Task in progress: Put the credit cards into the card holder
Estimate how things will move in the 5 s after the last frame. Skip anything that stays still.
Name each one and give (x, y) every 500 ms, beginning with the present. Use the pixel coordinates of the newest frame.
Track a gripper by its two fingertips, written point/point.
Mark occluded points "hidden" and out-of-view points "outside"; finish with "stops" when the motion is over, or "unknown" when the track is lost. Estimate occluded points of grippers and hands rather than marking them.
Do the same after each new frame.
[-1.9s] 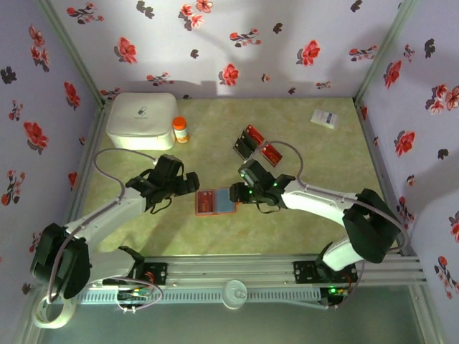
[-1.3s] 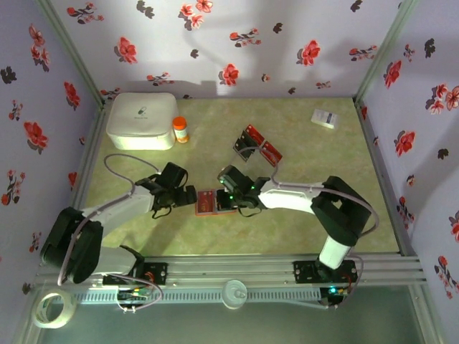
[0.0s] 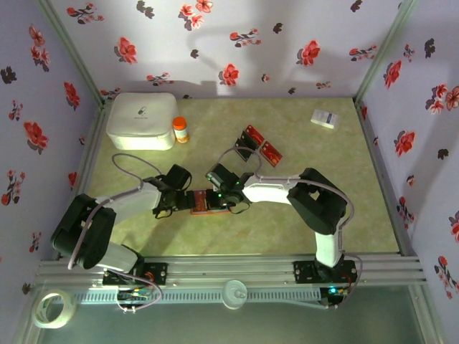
robot's left gripper: (164, 207)/(189, 203) (163, 205)/(188, 201) (166, 188)/(191, 182) (180, 183)/(203, 177) (185, 187)/(207, 182) (187, 190)/(209, 184) (189, 192)/(210, 186) (193, 185)/(212, 177) (205, 181)/(222, 173) (214, 186)/(232, 178) (213, 189)/(231, 181)
robot's right gripper: (209, 205)/(209, 205) (210, 196)/(215, 196) (232, 194)/(245, 194) (239, 197)/(239, 197) (237, 196)/(237, 196) (236, 196)/(236, 196) (236, 196)/(236, 196) (236, 196)/(236, 196) (234, 196)/(234, 196) (233, 196)/(234, 196) (238, 196)/(245, 196)

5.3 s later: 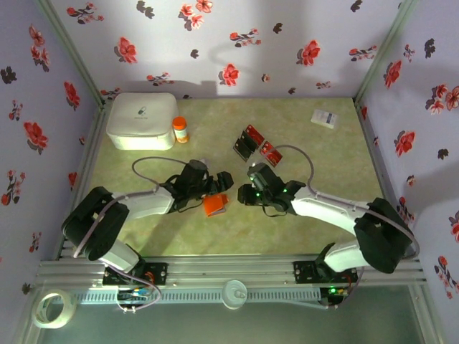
robot's left gripper: (212, 188)/(231, 180) (201, 160)/(219, 150) (178, 162)/(196, 150) (186, 192)/(208, 188) (184, 200)/(207, 197) (184, 199)/(208, 200) stops
robot's right gripper: (241, 194)/(247, 195) (211, 188)/(213, 188) (213, 194)/(214, 194) (221, 199)/(221, 199) (221, 200)/(221, 200) (229, 188)/(230, 188) (225, 190)/(232, 190) (227, 194)/(229, 194) (225, 194)/(225, 194) (220, 195)/(220, 195) (219, 196)/(220, 196)

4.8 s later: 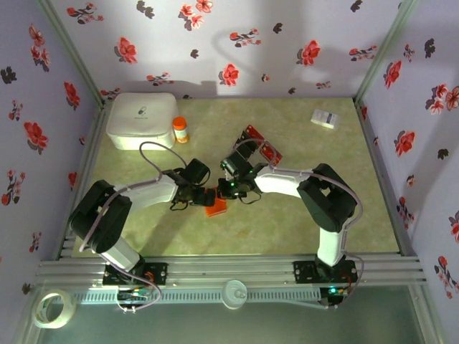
robot's left gripper: (185, 198)/(209, 200) (185, 198)/(209, 200) (185, 198)/(209, 200) (185, 198)/(209, 200) (185, 198)/(209, 201) (185, 198)/(209, 200) (184, 194)/(208, 197) (164, 161)/(190, 159) (116, 171)/(141, 165) (123, 165)/(147, 161) (125, 161)/(149, 158)
robot's right gripper: (220, 196)/(220, 196) (220, 197)/(220, 197) (221, 198)/(221, 198) (221, 198)/(221, 198) (221, 199)/(222, 199) (219, 198)/(220, 198) (219, 195)/(233, 196) (268, 152)/(292, 159) (319, 169)/(344, 177) (313, 163)/(337, 169) (312, 158)/(336, 163)

